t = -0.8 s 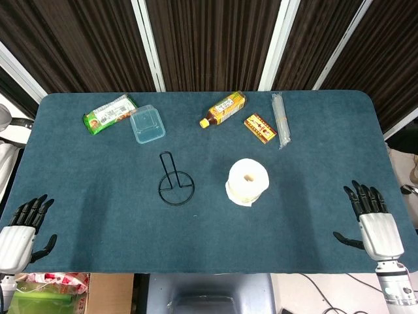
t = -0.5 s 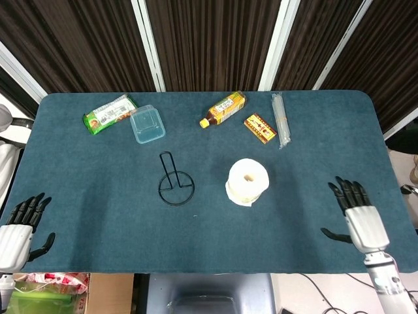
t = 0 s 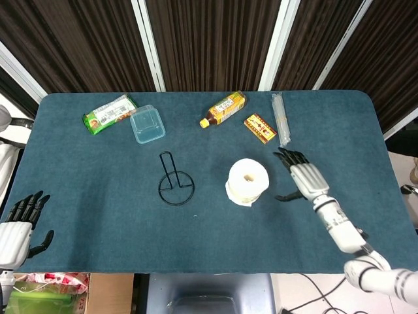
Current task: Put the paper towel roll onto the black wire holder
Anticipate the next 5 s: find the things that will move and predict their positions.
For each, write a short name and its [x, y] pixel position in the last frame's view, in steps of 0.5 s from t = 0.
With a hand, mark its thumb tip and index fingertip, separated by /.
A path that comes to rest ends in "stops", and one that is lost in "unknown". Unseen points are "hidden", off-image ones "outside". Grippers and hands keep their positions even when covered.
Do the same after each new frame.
white paper towel roll: [247, 183] [247, 183] [246, 182] [245, 179] [236, 162] [188, 145] [169, 143] [162, 147] [163, 157] [168, 169] [172, 177]
right robot hand: [275, 197]/[274, 153] [258, 196]/[255, 154] [251, 196]/[248, 155] [248, 190]/[247, 155] [241, 178]/[240, 136] [193, 164]/[191, 115] [173, 162]/[172, 113] [165, 165]/[164, 118] [170, 171]/[168, 122] [191, 180]/[186, 126] [246, 200]/[239, 148]

